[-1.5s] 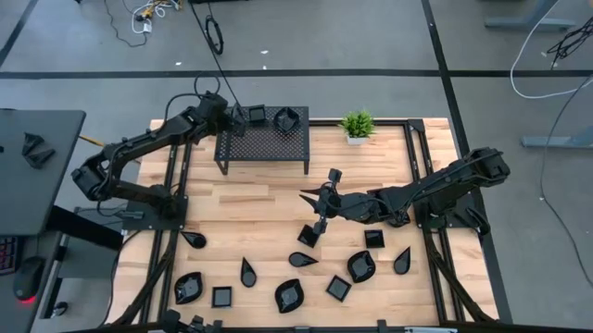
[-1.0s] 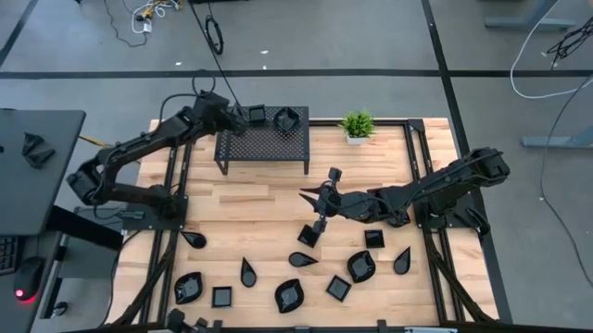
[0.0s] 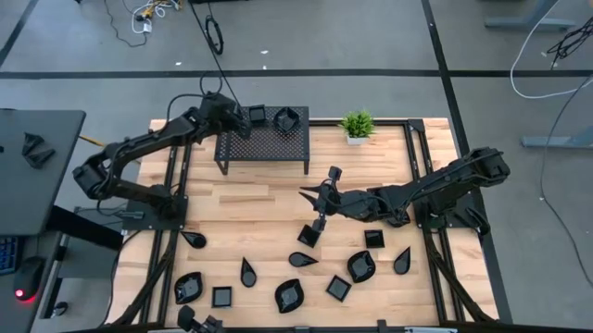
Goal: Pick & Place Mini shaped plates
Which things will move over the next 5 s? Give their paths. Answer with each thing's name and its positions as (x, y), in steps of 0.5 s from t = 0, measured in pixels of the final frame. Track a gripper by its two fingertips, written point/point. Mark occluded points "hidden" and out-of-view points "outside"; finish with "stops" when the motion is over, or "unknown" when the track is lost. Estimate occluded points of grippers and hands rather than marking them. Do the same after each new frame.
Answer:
black leaf-shaped plate: (361, 266) (361, 266) (361, 266) (361, 266) (361, 266) (361, 266) (361, 266) (361, 266) (360, 266) (345, 236) (328, 198)
robot's left gripper: (243, 116)/(243, 117) (243, 116)/(243, 116) (233, 113)/(233, 113) (238, 122)/(238, 123) (259, 163)/(259, 163) (279, 188)/(279, 189) (291, 195)/(291, 195) (294, 196)/(294, 196) (294, 196)/(294, 197) (284, 189)/(284, 189) (275, 189)/(276, 189)
robot's right gripper: (299, 191)/(301, 188) (299, 191)/(301, 187) (299, 191)/(301, 187) (299, 190)/(301, 187) (303, 212)/(304, 205) (324, 235)/(324, 222) (368, 270)/(366, 258) (362, 257)/(360, 249) (361, 255)/(360, 253) (353, 236)/(353, 235) (329, 170)/(329, 170)

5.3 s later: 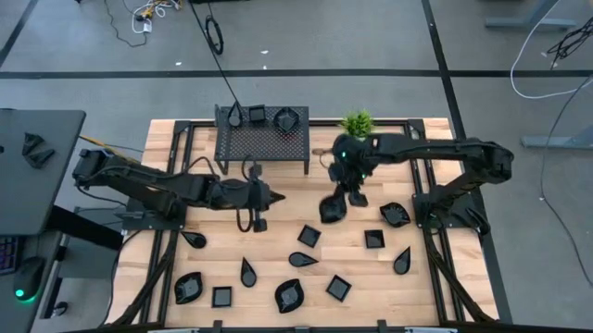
black leaf-shaped plate: (333, 208) (349, 238) (343, 226) (337, 214) (331, 203) (334, 205) hidden hidden hidden (283, 118) (285, 119)
robot's left gripper: (286, 198)/(286, 198) (301, 207)/(300, 217) (302, 206)/(302, 217) (303, 206)/(302, 217) (295, 204)/(295, 214) (288, 203)/(288, 212) (274, 206)/(275, 214) (262, 211)/(264, 217) (266, 207)/(268, 212) (267, 204)/(270, 209) (268, 203)/(270, 208)
robot's right gripper: (335, 197)/(335, 196) (351, 226)/(351, 226) (340, 212)/(340, 212) (331, 193)/(329, 188) (333, 217)/(330, 206) (332, 219)/(330, 213) (332, 215)/(331, 212) (325, 208)/(325, 208) (287, 145)/(287, 145) (285, 132)/(285, 132) (289, 129)/(289, 127)

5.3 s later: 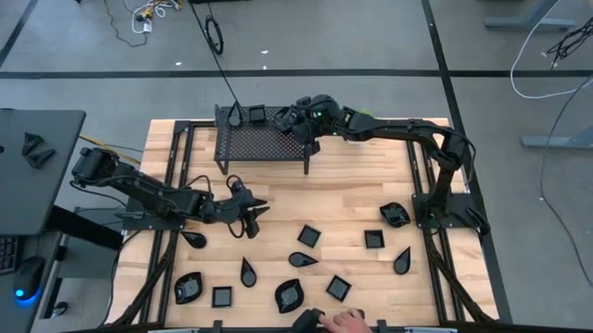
black square plate: (309, 236) (309, 236) (309, 236) (309, 236) (309, 236) (309, 236) (308, 234) (302, 233) (297, 232) stops
robot's left gripper: (268, 203)/(270, 208) (268, 203)/(270, 208) (268, 203)/(270, 208) (267, 200)/(270, 205) (269, 198)/(271, 203) (268, 197)/(271, 202) (268, 196)/(271, 201) (272, 200)/(274, 205) (282, 226)/(279, 236) (291, 231)/(288, 242) (292, 230)/(290, 239)
robot's right gripper: (290, 130)/(289, 125) (294, 132)/(294, 124) (278, 185)/(277, 180) (312, 242)/(312, 241) (319, 247)/(317, 245) (320, 242)/(315, 237) (315, 239)/(314, 237) (306, 235)/(306, 235) stops

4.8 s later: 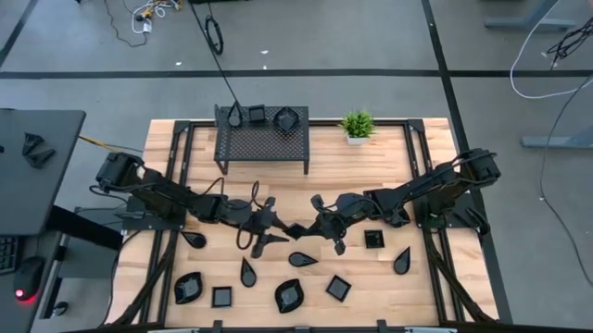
black square plate: (296, 231) (296, 232) (292, 230) (278, 189) (261, 129) (259, 121) (258, 118) stops
robot's left gripper: (292, 231)/(290, 240) (292, 233)/(291, 236) (290, 240)/(290, 240) (277, 192)/(277, 193) (259, 114)/(259, 114) (258, 108)/(258, 108) (259, 110)/(259, 111) (257, 111)/(257, 112) (256, 112)/(256, 114) (257, 112)/(260, 118) (260, 117)/(262, 121)
robot's right gripper: (303, 235)/(303, 235) (303, 235)/(303, 235) (302, 236)/(300, 232) (306, 227)/(303, 217) (297, 227)/(296, 221) stops

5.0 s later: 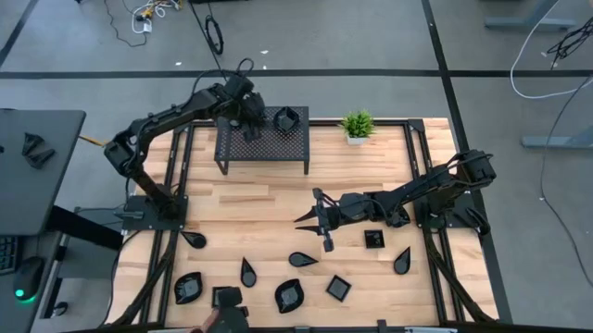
black teardrop plate: (247, 274) (247, 274) (247, 274) (247, 274) (247, 274) (247, 274) (247, 274) (247, 274) (247, 274) (247, 274) (246, 259)
robot's left gripper: (260, 117)/(262, 121) (257, 112)/(260, 124) (260, 116)/(262, 126) (259, 119)/(260, 129) (259, 121)/(260, 131) (258, 130)/(260, 141) (246, 207)/(248, 219) (234, 270)/(242, 273) (239, 271)/(246, 275) (243, 270)/(245, 271) (244, 252)/(245, 253)

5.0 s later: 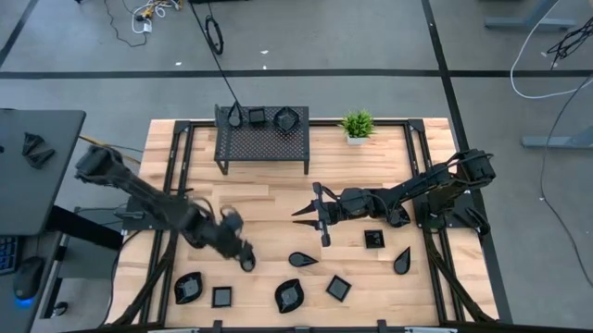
black teardrop plate: (246, 259) (240, 165) (237, 123) (237, 114) stops
robot's left gripper: (244, 252)/(245, 253) (241, 152)/(241, 152) (232, 110)/(232, 110) (228, 106)/(228, 106) (229, 104)/(230, 105) (231, 107)/(231, 107) (230, 105)/(233, 108) (229, 109)/(231, 110) (227, 110)/(228, 110) (238, 131)/(238, 131) (257, 210)/(257, 210)
robot's right gripper: (293, 222)/(292, 216) (293, 222)/(292, 216) (292, 221)/(292, 215) (292, 220)/(292, 214) (292, 220)/(292, 214) (292, 220)/(292, 214) (292, 220)/(292, 214) (292, 220)/(292, 215) (292, 220)/(292, 214) (291, 216)/(291, 210) (290, 210)/(289, 204)

